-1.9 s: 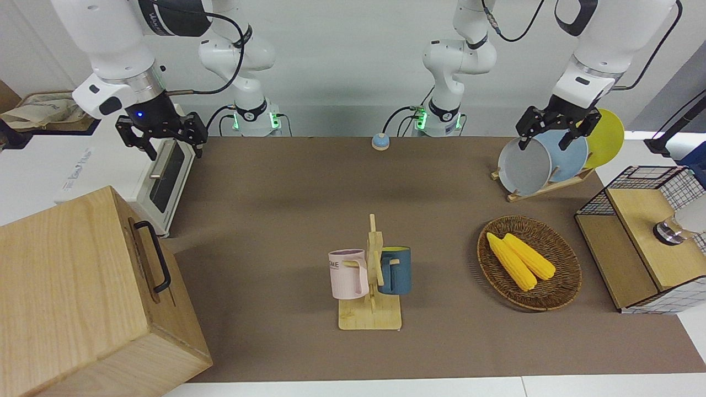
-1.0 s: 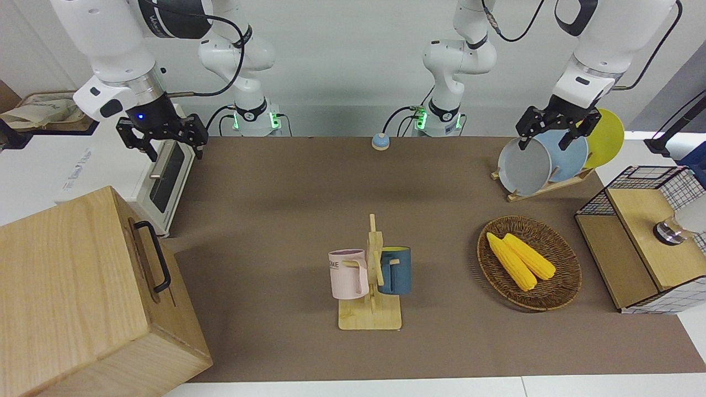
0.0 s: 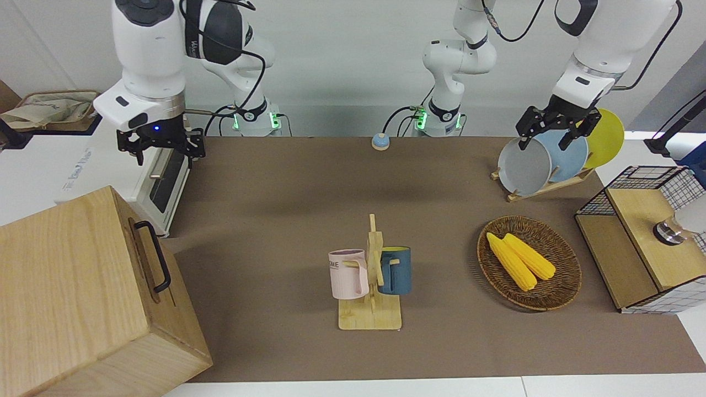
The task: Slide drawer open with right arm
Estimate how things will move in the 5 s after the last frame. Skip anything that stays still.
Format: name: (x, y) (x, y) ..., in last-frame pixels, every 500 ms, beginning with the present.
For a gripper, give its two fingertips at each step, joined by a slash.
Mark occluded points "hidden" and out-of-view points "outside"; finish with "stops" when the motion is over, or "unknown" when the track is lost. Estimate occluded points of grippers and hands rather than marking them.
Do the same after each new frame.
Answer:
wooden drawer with black handle: (82, 300) (82, 300) (82, 300) (82, 300) (82, 300) (82, 300) (82, 300) (82, 300) (83, 299) (102, 290) (128, 277)
robot's right gripper: (144, 162)/(189, 165) (155, 166)/(199, 177) (149, 186)/(188, 201) (150, 210)/(182, 225) (152, 230)/(176, 244) (136, 246)/(157, 259) (143, 251)/(162, 264) (143, 257)/(154, 264) (146, 260)/(151, 263) (167, 250)/(170, 253) (194, 237)/(197, 240)

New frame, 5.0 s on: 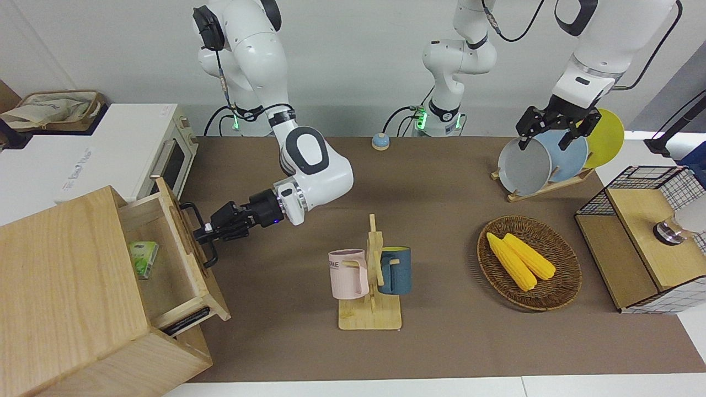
wooden drawer with black handle: (128, 277) (157, 263) (176, 254) (192, 246) (202, 241) stops
small green packet: (140, 259) (170, 245) (189, 235) (206, 227) (217, 222) stops
robot's right gripper: (194, 237)/(197, 240) (225, 222)/(228, 225) (245, 213)/(247, 216) (262, 204)/(264, 208) (273, 198)/(274, 202) (274, 198)/(276, 202) (274, 191)/(278, 202) (277, 178)/(286, 200) (278, 177)/(293, 199) (286, 169)/(308, 189) (280, 155)/(311, 173)

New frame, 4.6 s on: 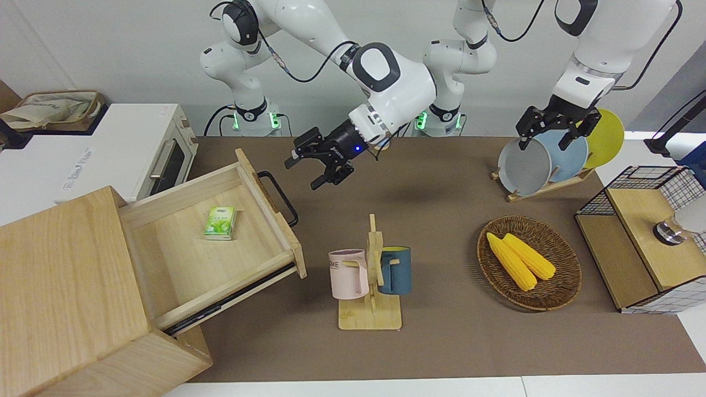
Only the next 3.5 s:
robot's right gripper: (287, 166)/(311, 186) (275, 152)/(308, 169) (243, 140)/(284, 150) (225, 141)/(268, 145) (195, 148)/(238, 151) (176, 159)/(219, 160) (174, 163)/(218, 162) (171, 163)/(214, 162)

